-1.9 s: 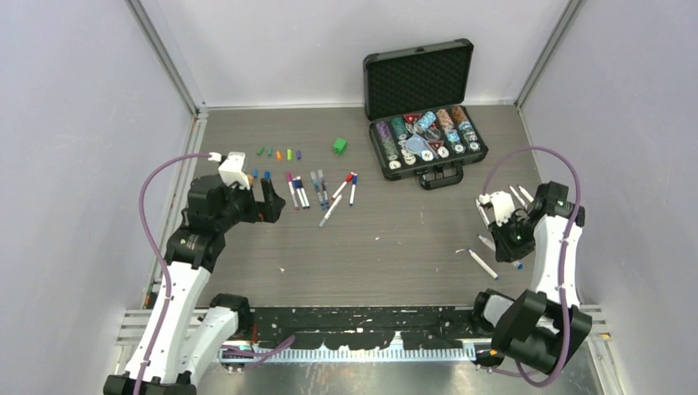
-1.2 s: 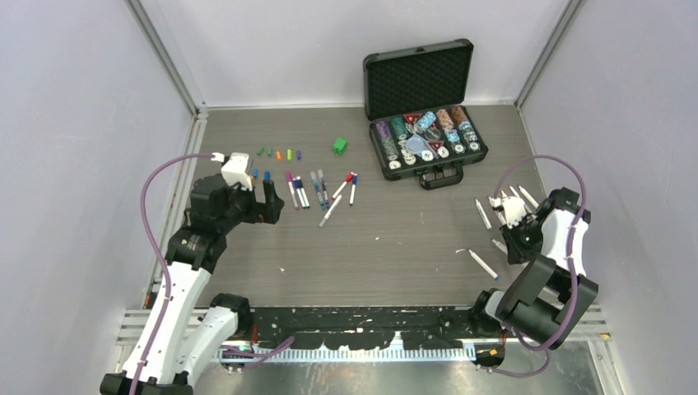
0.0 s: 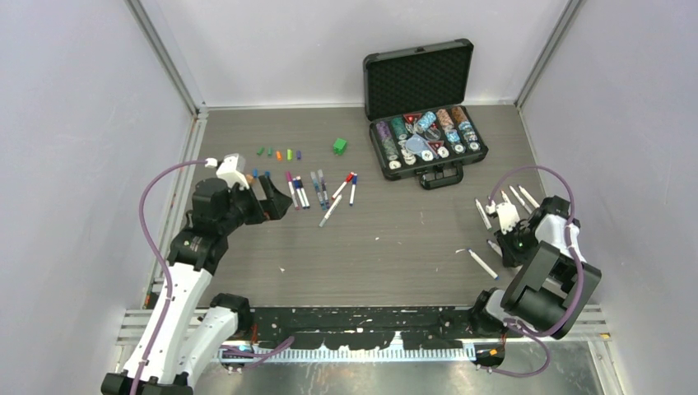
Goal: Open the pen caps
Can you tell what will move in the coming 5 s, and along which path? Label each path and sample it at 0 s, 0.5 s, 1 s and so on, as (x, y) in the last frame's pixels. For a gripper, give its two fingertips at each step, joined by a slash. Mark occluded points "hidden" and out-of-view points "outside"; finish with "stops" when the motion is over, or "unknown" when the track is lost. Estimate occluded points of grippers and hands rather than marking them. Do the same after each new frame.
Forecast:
white pen with grey tip: (330, 211) (330, 211) (330, 211) (330, 211) (330, 211) (330, 211) (330, 211) (330, 211) (327, 215) (340, 224) (370, 242)
translucent grey pen cap: (323, 223) (323, 223) (323, 223) (323, 223) (323, 223) (323, 223) (323, 223) (320, 222) (318, 228) (331, 239) (358, 257)
robot's left gripper: (262, 202)/(290, 198) (262, 202)/(290, 200) (267, 206)/(294, 205) (280, 207)/(305, 204) (301, 204)/(326, 202) (311, 217)/(330, 220) (315, 218)/(327, 221) (318, 217)/(326, 219) (322, 220)/(323, 221) (329, 233)/(330, 233) (362, 257)/(363, 257)
robot's right gripper: (506, 264)/(510, 261) (503, 266)/(510, 262) (503, 264)/(512, 259) (503, 240)/(512, 236) (474, 211)/(481, 209) (471, 209)/(475, 208) (470, 209)/(476, 209) (470, 210)/(476, 210) (469, 210)/(476, 210) (457, 219)/(463, 216) (425, 249)/(423, 225)

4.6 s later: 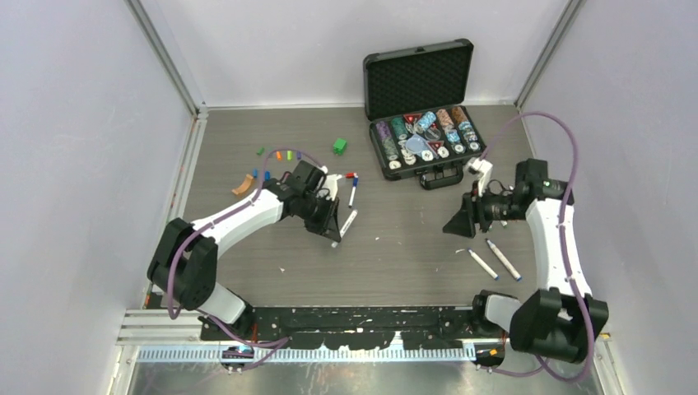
white pen with grey tip: (346, 227) (379, 249) (401, 256) (406, 263) (409, 266) (413, 253) (397, 226) stops
translucent grey pen cap: (336, 242) (366, 263) (386, 269) (390, 274) (391, 274) (395, 252) (382, 215) stops
robot's left gripper: (338, 239)/(339, 240) (370, 260)/(371, 260) (390, 267)/(391, 267) (396, 272)/(396, 272) (393, 270)/(401, 267) (364, 220)/(376, 224) (367, 212)/(376, 208) (379, 209)/(385, 206) stops
robot's right gripper: (444, 229)/(451, 219) (422, 254)/(417, 230) (416, 264)/(407, 241) (412, 266)/(405, 255) (412, 266)/(410, 262) (417, 259)/(416, 255) (399, 237)/(400, 234) (395, 235)/(396, 232) stops

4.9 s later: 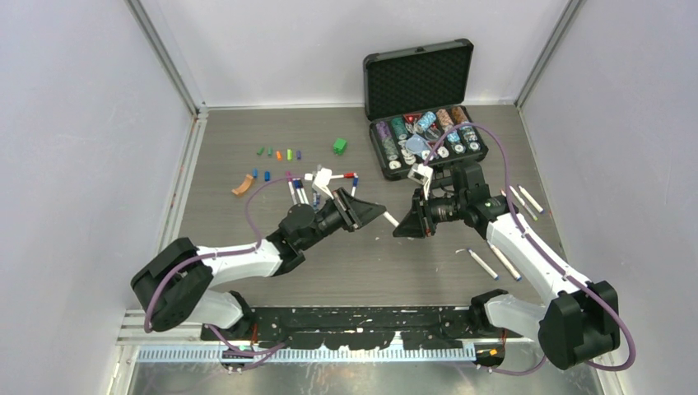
white pen with grey tip: (395, 224) (394, 223) (393, 222) (386, 222) (396, 231) (406, 231) (411, 232) (413, 232) (415, 231) (418, 228) (422, 225)
translucent grey pen cap: (382, 212) (381, 211) (377, 209) (360, 203) (319, 178) hidden (278, 180) stops
robot's left gripper: (381, 207)/(384, 206) (381, 207)/(383, 206) (377, 205)/(378, 204) (360, 203)/(361, 202) (315, 174)/(316, 172) (292, 176)/(295, 175) (283, 182)/(286, 182) (277, 177)/(280, 177) (274, 178)/(277, 178) (275, 178)/(280, 178) (277, 169)/(284, 168)
robot's right gripper: (394, 233)/(395, 231) (394, 233)/(395, 231) (392, 233)/(393, 230) (388, 230)/(389, 227) (396, 241)/(397, 238) (410, 239)/(411, 235) (415, 240)/(416, 237) stops

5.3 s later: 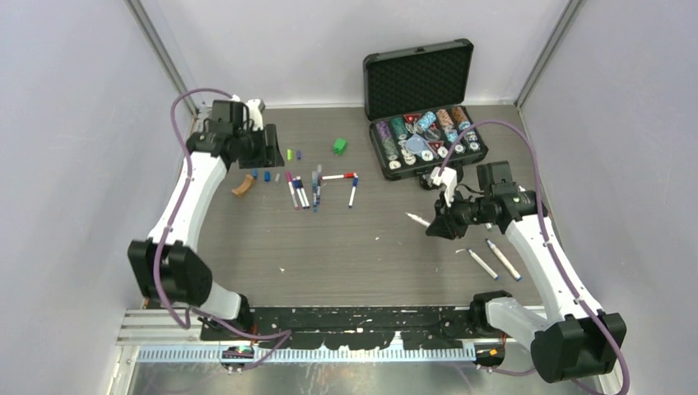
white pen with grey tip: (424, 223) (477, 218) (513, 247) (521, 254) stops
robot's left gripper: (265, 164)/(283, 162) (263, 200)/(287, 199) (261, 197)/(285, 196) (262, 198)/(286, 197) (262, 198)/(286, 197) (261, 197)/(289, 195) (279, 208)/(301, 201) (285, 203)/(301, 197) (287, 193)/(297, 191) stops
robot's right gripper: (428, 231)/(429, 228) (479, 227)/(482, 225) (523, 253)/(527, 252) (525, 260)/(529, 258) (523, 262)/(529, 258) (522, 252)/(531, 248) (484, 224)/(494, 217) (451, 213)/(460, 209) stops

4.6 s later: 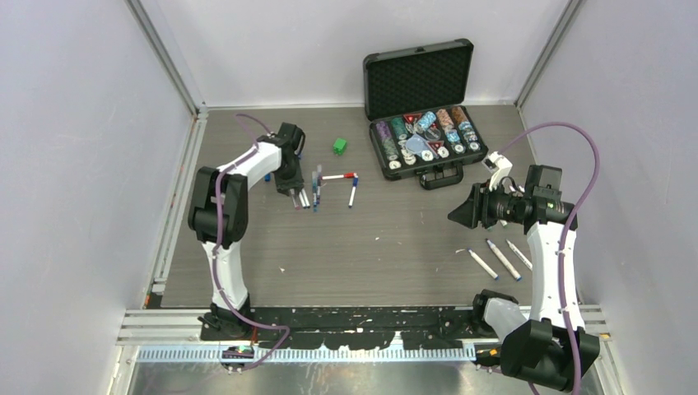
white pen with magenta end: (292, 192) (292, 192) (289, 195) (314, 193) (370, 199) (392, 197) (396, 195) (397, 197) (398, 204) stops
magenta pen cap: hidden hidden hidden (311, 171) (367, 176) (387, 173) (392, 172) (393, 173) (392, 180) stops
robot's left gripper: (289, 194)/(297, 192) (292, 195)/(296, 194) (290, 197)/(292, 196) (315, 196)/(317, 196) (375, 201)/(376, 201) (394, 199)/(396, 199) (397, 198)/(399, 198) (399, 197)/(401, 197) (381, 177)/(390, 178) (392, 181)/(396, 182) (395, 177)/(396, 177)
robot's right gripper: (449, 215)/(458, 212) (449, 216)/(458, 212) (449, 216)/(457, 213) (437, 216)/(443, 212) (403, 208)/(407, 205) (397, 210)/(400, 208) (394, 213)/(395, 212) (394, 213)/(394, 212) (395, 224)/(396, 223) stops

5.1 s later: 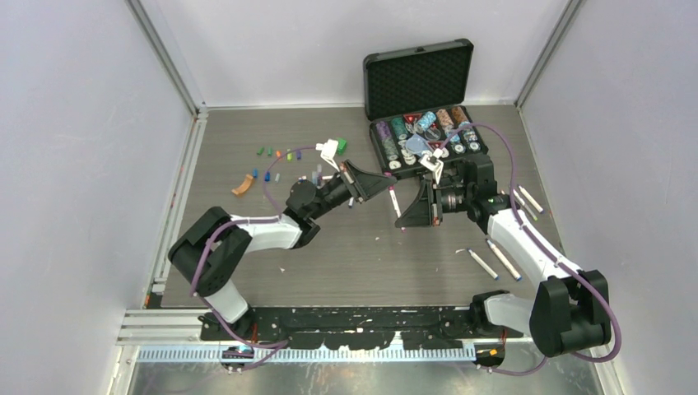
white pen with magenta end: (396, 207) (399, 204) (408, 202) (415, 203) (418, 203) (418, 205) (419, 207) (419, 208) (426, 207) (467, 213) (520, 231)
magenta pen cap: (389, 180) (339, 155) (300, 154) (285, 179) stops
robot's left gripper: (393, 176)/(393, 176) (316, 97)/(316, 97) (295, 166)/(297, 165) (280, 197)/(282, 197) (285, 185)/(287, 185) (285, 182)/(288, 182) (285, 179)/(289, 179) (283, 181)/(288, 180) (283, 166)/(289, 165) (252, 187)/(281, 181) (260, 197)/(287, 192)
robot's right gripper: (396, 224)/(395, 223) (393, 230)/(393, 229) (419, 221)/(420, 219) (422, 221)/(423, 219) (422, 222)/(424, 220) (423, 224)/(424, 222) (423, 225)/(424, 223) (423, 226)/(424, 224) (428, 224)/(430, 222) (473, 229)/(475, 226) (543, 255)/(546, 253)

